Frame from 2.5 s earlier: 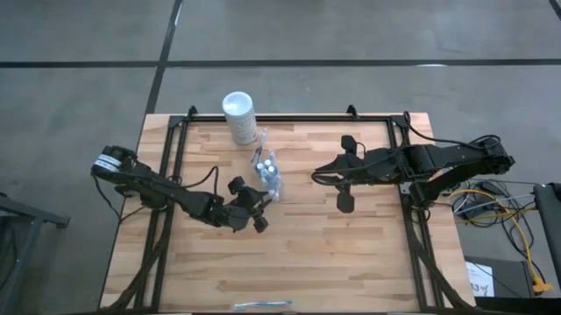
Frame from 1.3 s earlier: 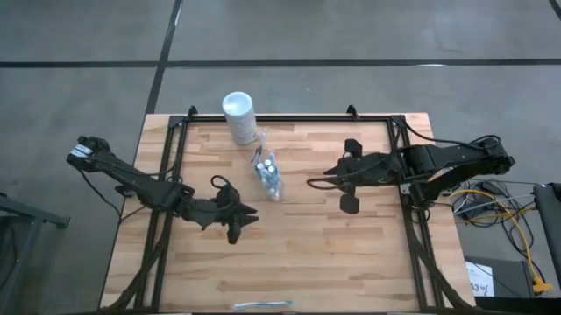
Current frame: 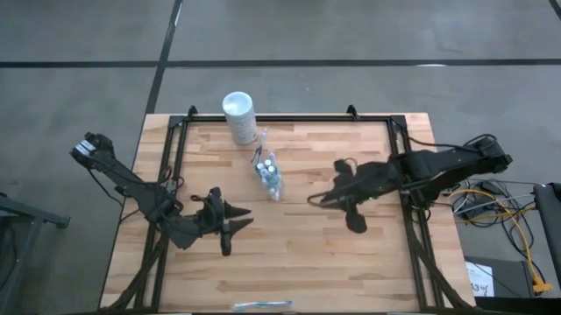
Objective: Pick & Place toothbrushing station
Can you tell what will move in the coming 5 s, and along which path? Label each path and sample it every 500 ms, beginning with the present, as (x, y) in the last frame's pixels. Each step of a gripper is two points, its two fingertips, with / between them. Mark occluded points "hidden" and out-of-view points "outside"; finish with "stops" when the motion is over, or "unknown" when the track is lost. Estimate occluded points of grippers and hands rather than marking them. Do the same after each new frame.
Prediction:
wrapped blue toothbrush: (263, 305) (263, 305) (263, 305) (263, 305) (263, 305) (263, 305) (263, 305) (263, 305) (262, 302) (262, 297) (262, 290)
robot's left gripper: (251, 210)/(253, 218) (241, 251)/(240, 258) (235, 274)/(233, 282) (239, 290)/(240, 295) (229, 310)/(229, 313) outside (235, 313)/outside outside (232, 309)/(236, 309) (229, 298)/(232, 298) (234, 277)/(237, 278)
robot's right gripper: (322, 210)/(321, 207) (335, 195)/(335, 192) (332, 198)/(332, 195) (333, 199)/(332, 195) (333, 199)/(333, 195) (338, 199)/(337, 196) stops

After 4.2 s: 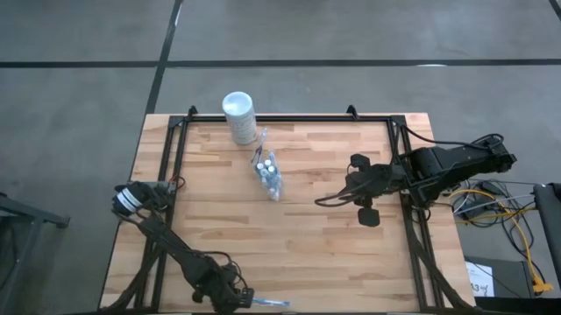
wrapped blue toothbrush: (262, 301) (261, 294) (263, 287) (264, 283) stops
robot's left gripper: (231, 306)/(235, 307) (232, 291)/(235, 292) (235, 270)/(238, 271) (243, 248)/(246, 249) (243, 236)/(246, 237) (243, 234)/(247, 233) (251, 263)/(254, 262) (248, 256)/(252, 255) (243, 251)/(247, 250) stops

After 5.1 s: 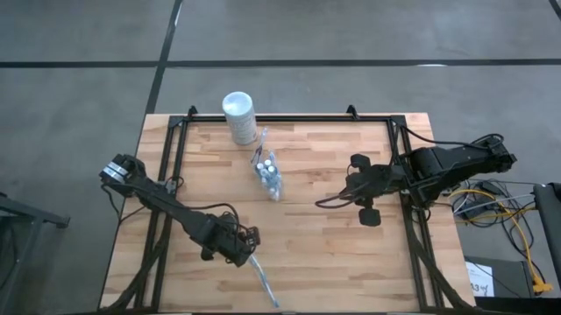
wrapped blue toothbrush: (265, 281) (265, 281) (265, 281) (265, 281) (265, 281) (264, 282) (261, 282) (262, 271) (262, 254) (261, 235) (260, 223)
robot's left gripper: (242, 247)/(245, 246) (243, 249)/(247, 248) (248, 258)/(254, 256) (249, 260)/(258, 256) (249, 261)/(258, 257) (249, 261)/(257, 257) (253, 259)/(254, 258) (257, 249)/(257, 249) (258, 231)/(258, 231) (261, 208)/(261, 208) (263, 195)/(263, 195)

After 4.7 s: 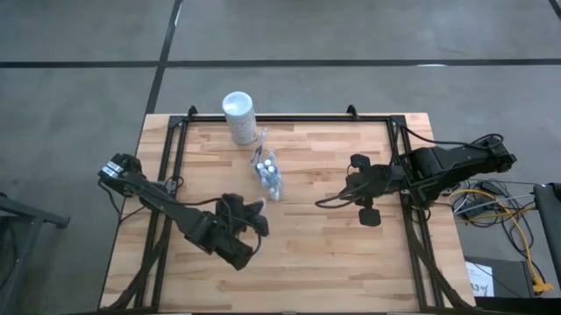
wrapped blue toothbrush: (260, 227) (259, 220) (258, 212) (263, 204) (270, 196) (275, 189) (281, 184) stops
robot's left gripper: (262, 202)/(262, 202) (263, 191)/(263, 191) (262, 189)/(262, 189) (261, 186)/(262, 186) (270, 180)/(270, 180) (280, 166)/(280, 166) (286, 159)/(286, 159) (290, 168)/(290, 168) (282, 170)/(282, 170) (278, 174)/(278, 174) (281, 169)/(281, 169)

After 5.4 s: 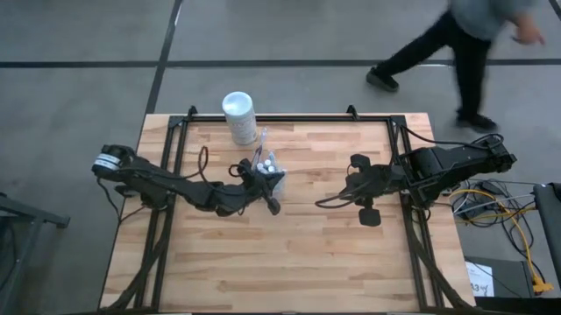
robot's left gripper: (283, 172)/(283, 172) (285, 178)/(285, 178) (283, 180)/(284, 181) (280, 179)/(285, 185) (272, 178)/(278, 186) (266, 169)/(271, 179) (261, 178)/(261, 192) (241, 188)/(237, 201) (220, 183)/(216, 196) (214, 184)/(211, 196) (214, 181)/(212, 194)

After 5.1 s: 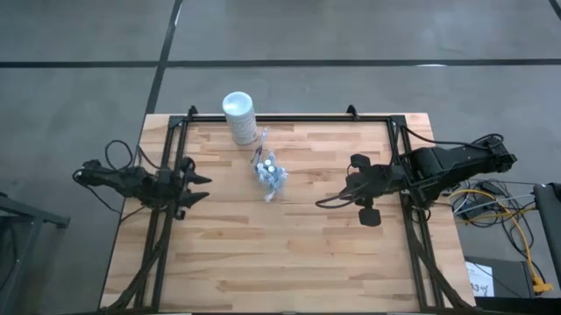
robot's left gripper: (214, 182)/(212, 195) (220, 189)/(218, 201) stops
robot's right gripper: (341, 199)/(340, 196) (341, 199)/(340, 196) (341, 199)/(340, 196) (340, 199)/(340, 196) (356, 216)/(354, 212) (385, 207)/(382, 204) (384, 197)/(382, 194) (380, 201)/(379, 198) (373, 207)/(371, 204) (367, 209)/(365, 206) (367, 209)/(365, 207)

